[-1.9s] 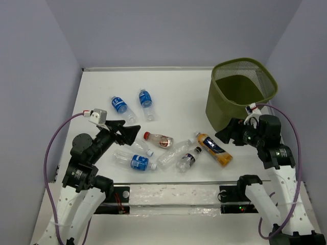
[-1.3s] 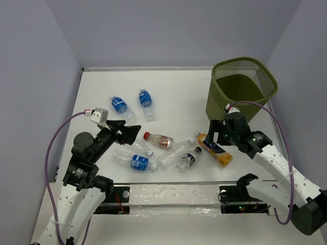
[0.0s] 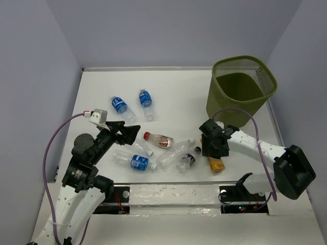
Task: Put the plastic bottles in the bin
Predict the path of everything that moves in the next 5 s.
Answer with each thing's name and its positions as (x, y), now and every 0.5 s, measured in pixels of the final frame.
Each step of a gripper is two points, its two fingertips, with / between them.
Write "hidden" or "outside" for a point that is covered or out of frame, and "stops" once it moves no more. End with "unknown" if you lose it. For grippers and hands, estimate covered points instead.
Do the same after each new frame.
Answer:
orange drink bottle: (212, 152) (213, 152) (209, 151) (192, 120) (234, 60) (246, 61) (234, 95) (230, 102) hidden (228, 103) (228, 103)
blue-label bottle: (124, 109) (124, 109) (124, 109) (124, 109) (124, 109) (124, 109) (122, 110) (121, 108) (125, 69) (193, 52) (243, 53)
robot's left gripper: (125, 121)/(140, 125) (122, 124)/(138, 123) (120, 126)/(136, 122) (115, 122)/(129, 113) (110, 113)/(123, 102) (112, 112)/(125, 101) (114, 115)/(127, 105) (116, 111)/(124, 104) (116, 79)/(125, 72) (186, 55)/(198, 53) (240, 54)/(253, 55)
robot's right gripper: (206, 154)/(220, 155) (208, 154)/(217, 154) (205, 154)/(215, 153) (189, 134)/(199, 131) (231, 62)/(243, 64) (242, 63)/(253, 66) (238, 65)/(259, 69) (224, 78)/(242, 79) (213, 95)/(226, 93) (226, 117)/(226, 117) (221, 136)/(221, 136)

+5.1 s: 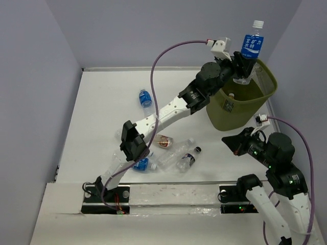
blue-label bottle: (249, 54) (248, 96) (237, 96) stops
blue-label bottle: (147, 105) (147, 105) (147, 105) (147, 105) (146, 105) (145, 105) (147, 103) (149, 100) (168, 84) (216, 50) (244, 70)
robot's left gripper: (241, 57)/(254, 58) (236, 57)/(255, 59) (152, 59)/(174, 63) (121, 130)/(138, 124) (114, 136)/(127, 127) (118, 143)/(131, 133) (121, 149)/(134, 138) (120, 151)/(134, 139) (117, 144)/(131, 132) (114, 139)/(127, 127) (116, 140)/(130, 129)
robot's right gripper: (221, 137)/(221, 137) (222, 135)/(222, 135) (202, 127)/(209, 125) (154, 120)/(170, 115) (138, 108)/(153, 103) (143, 105)/(153, 102) (142, 101)/(157, 98) (146, 105)/(157, 102) (149, 96)/(154, 94) (194, 52)/(202, 51) (239, 75)/(248, 77)

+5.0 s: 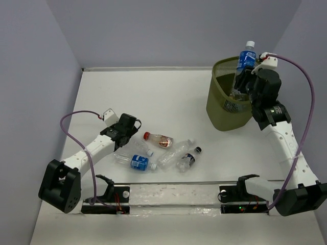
blue-label bottle: (244, 70) (234, 100) stops
clear unlabelled bottle: (134, 142) (134, 142) (133, 140) (122, 117) (122, 92) (123, 67) (156, 47) (212, 39) (229, 94) (231, 101) (231, 102)
blue-label bottle: (134, 161) (134, 161) (132, 166) (135, 163) (153, 141) (170, 118) (204, 108) (260, 104) (271, 98) (262, 68) (259, 61)
robot's left gripper: (116, 140)/(130, 129) (117, 140)/(131, 130) (118, 136)/(128, 128) (103, 111)/(112, 101) (74, 93)/(83, 81) (84, 69)/(94, 58) (140, 33)/(151, 25) (199, 25)/(211, 19) (221, 49)/(238, 46) (174, 56)/(195, 56) (162, 135)/(177, 143)
robot's right gripper: (239, 75)/(248, 77) (221, 77)/(239, 79) (171, 123)/(183, 112) (144, 164)/(153, 148) (135, 164)/(146, 151) (138, 146)/(145, 140) (198, 108)/(209, 107) (250, 103)/(261, 106) (261, 97)/(273, 101) (246, 69)/(261, 71) (252, 60)/(265, 62)

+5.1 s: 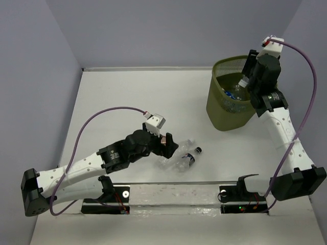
blue-label bottle: (258, 61) (236, 88) (241, 94) (242, 98) stops
black-capped small bottle: (188, 160) (188, 160) (188, 160) hidden hidden (186, 136) (151, 115) (128, 110) (124, 111) (127, 110) (148, 106)
red-capped small bottle: (159, 140) (159, 140) (159, 140) (158, 139) (158, 139) (158, 139) (158, 139) (158, 139) (157, 135) (171, 109) (229, 58)
robot's left gripper: (162, 137)/(178, 145) (172, 150)/(187, 162) (180, 151)/(194, 164) (182, 155)/(194, 166) (184, 158)/(192, 167) (182, 140)/(193, 147) (142, 117)/(154, 118) (126, 115)/(138, 114) (121, 115)/(134, 114) (122, 115)/(134, 114) (143, 113)/(156, 115)
robot's right gripper: (251, 61)/(263, 64) (239, 70)/(259, 76) (235, 83)/(253, 86) (226, 101)/(242, 103) (225, 108)/(241, 110) (219, 115)/(233, 115) (172, 134)/(184, 127) (158, 141)/(166, 129) (159, 143)/(164, 134) (156, 121)/(164, 112) (232, 58)/(247, 59)

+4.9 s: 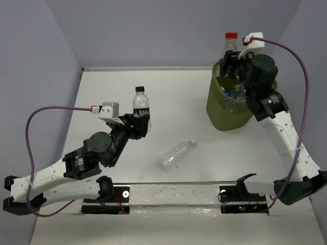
black-capped small bottle: (142, 110) (174, 91) (213, 62) (244, 67) (228, 87) (231, 90) (232, 92) (232, 92) (232, 92) hidden (232, 92)
red-capped small bottle: (229, 54) (229, 75) (229, 84) hidden (230, 83) (230, 83) (230, 83) (230, 83) (230, 83) hidden (230, 83)
clear unlabelled bottle: (177, 154) (177, 155) (177, 154) (177, 154) (177, 154) (177, 154) (177, 154) (177, 154) (173, 150) (194, 94) (237, 67)
robot's left gripper: (138, 114)/(151, 115) (170, 98)/(184, 101) (210, 65)/(224, 68) (232, 67)/(251, 72) (197, 47)/(221, 54) (137, 95)/(158, 97) (128, 118)/(148, 119) (121, 122)/(140, 123) (121, 123)/(140, 125) (119, 123)/(138, 124) (117, 122)/(136, 124)
robot's right gripper: (220, 59)/(235, 58) (234, 69)/(254, 74) (249, 103)/(249, 103) (241, 117)/(245, 116) (229, 123)/(243, 122) (212, 138)/(221, 142) (187, 149)/(197, 154) (178, 144)/(190, 151) (172, 140)/(180, 144) (184, 90)/(194, 92) (261, 44)/(274, 51)

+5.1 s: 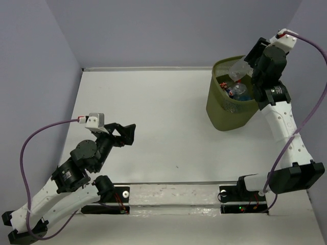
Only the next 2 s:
clear unlabelled bottle: (247, 63) (234, 79) stops
robot's left gripper: (117, 122)/(136, 124) (118, 121)/(136, 122) (116, 120)/(135, 121) (106, 120)/(122, 122) (102, 121)/(117, 122)
robot's right gripper: (255, 48)/(268, 54) (234, 61)/(254, 66) (247, 55)/(267, 62) (250, 121)/(265, 112) (248, 136)/(263, 130)

